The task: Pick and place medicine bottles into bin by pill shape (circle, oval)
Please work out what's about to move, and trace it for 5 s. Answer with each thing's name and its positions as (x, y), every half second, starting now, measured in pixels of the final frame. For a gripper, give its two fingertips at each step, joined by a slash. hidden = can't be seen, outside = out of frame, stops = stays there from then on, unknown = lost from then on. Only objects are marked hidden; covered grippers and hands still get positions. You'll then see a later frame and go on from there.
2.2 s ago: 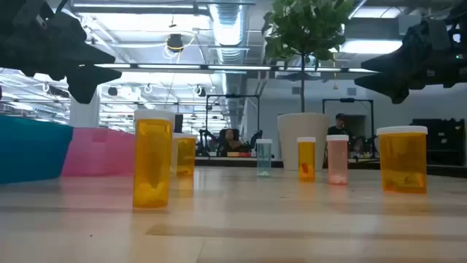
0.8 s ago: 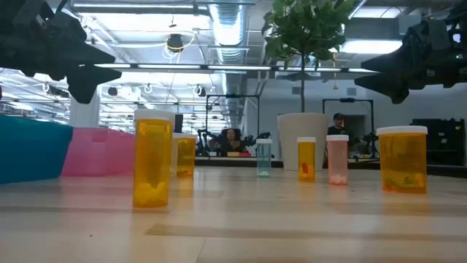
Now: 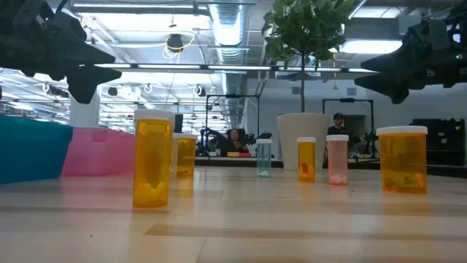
robot's left gripper: (120, 75)/(114, 63) (125, 69)/(122, 52) (126, 75)/(126, 58) (126, 74)/(127, 57) (127, 42)/(118, 8) outside (200, 58)/(205, 42) (198, 125)/(200, 123) (191, 131)/(189, 129) (188, 134)/(183, 132) (188, 134)/(182, 133)
robot's right gripper: (361, 69)/(357, 82) (361, 69)/(357, 82) (360, 59)/(357, 84) (359, 63)/(357, 87) (361, 50)/(357, 76) (362, 43)/(358, 69) (361, 50)/(358, 76) (361, 52)/(358, 78) (360, 56)/(358, 82) stops

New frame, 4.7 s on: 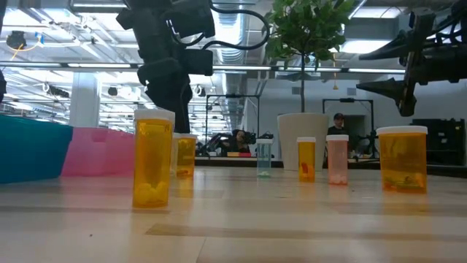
short amber pill bottle: (184, 156) (184, 156) (184, 156) (184, 156) (191, 139) (184, 86) (131, 97) hidden hidden hidden hidden
robot's left gripper: (188, 133)/(183, 133) (192, 133)/(185, 131) (187, 147)/(179, 147) (187, 146)/(182, 147) (191, 136)/(189, 134) (192, 77)/(198, 73) (118, 89)/(130, 88) (97, 128)/(111, 131) (99, 140)/(114, 144) (100, 141)/(117, 145) (107, 127)/(127, 130)

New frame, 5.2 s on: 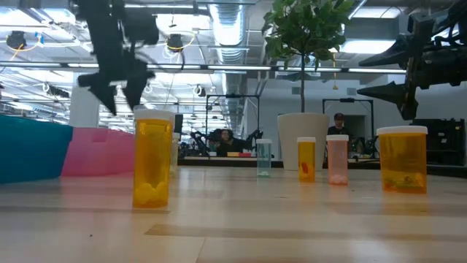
pale yellow pill bottle: (169, 156) (169, 156) (169, 156) (169, 156) (169, 156) (169, 156) (169, 156) (163, 150) (119, 100) (69, 58) (7, 73)
robot's left gripper: (118, 114)/(137, 114) (178, 52)/(182, 28) (190, 80)/(185, 68) (190, 124)/(184, 119) (181, 131)/(172, 126) (180, 134)/(172, 131) (179, 140)/(170, 139) (176, 140)/(171, 140) (175, 105)/(173, 101) (65, 45)/(62, 36) (8, 49)/(5, 43)

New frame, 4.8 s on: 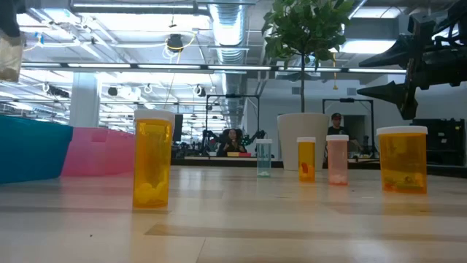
pale yellow pill bottle: (10, 57) (0, 104) hidden hidden hidden hidden hidden hidden hidden hidden hidden
robot's left gripper: (17, 43)/(15, 37) (1, 88)/(1, 87) outside outside outside (20, 49)/(16, 28) (143, 31)/(146, 8) (178, 77)/(171, 62) (174, 112)/(161, 100) (174, 119)/(159, 110) (171, 138)/(153, 131)

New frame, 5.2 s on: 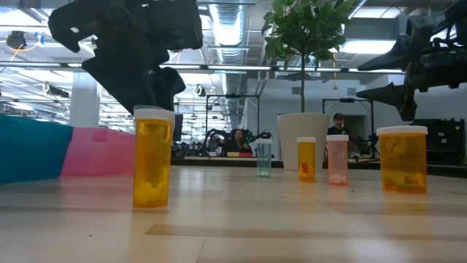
small teal bottle with red pills: hidden hidden hidden (135, 87) (135, 115) (136, 131) hidden hidden hidden hidden hidden
robot's left gripper: (172, 138)/(156, 131) (164, 139)/(155, 135) (166, 100)/(163, 94) (128, 78)/(133, 76) (143, 107)/(149, 107) (138, 133)/(144, 134) (131, 143)/(138, 144) (133, 143)/(142, 144) (131, 138)/(145, 138) (144, 105)/(157, 101) (190, 43)/(196, 20)

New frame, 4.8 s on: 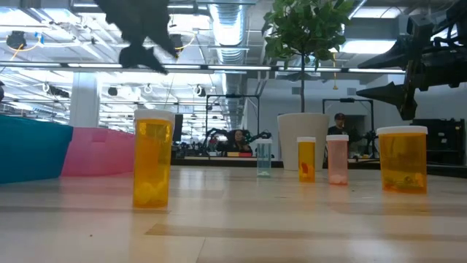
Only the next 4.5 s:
slim amber bottle with red pills: (306, 159) (306, 159) (306, 159) (306, 159) (306, 159) (306, 159) (306, 159) (296, 136) (279, 96) (261, 57)
robot's left gripper: (169, 73)/(178, 58) (229, 29)/(237, 4) (290, 70)/(305, 59) (302, 101)/(319, 97) (304, 124)/(322, 123) (302, 134)/(320, 135) (301, 139)/(317, 140) (304, 143)/(313, 143) (305, 140)/(312, 140) (277, 53)/(284, 48)

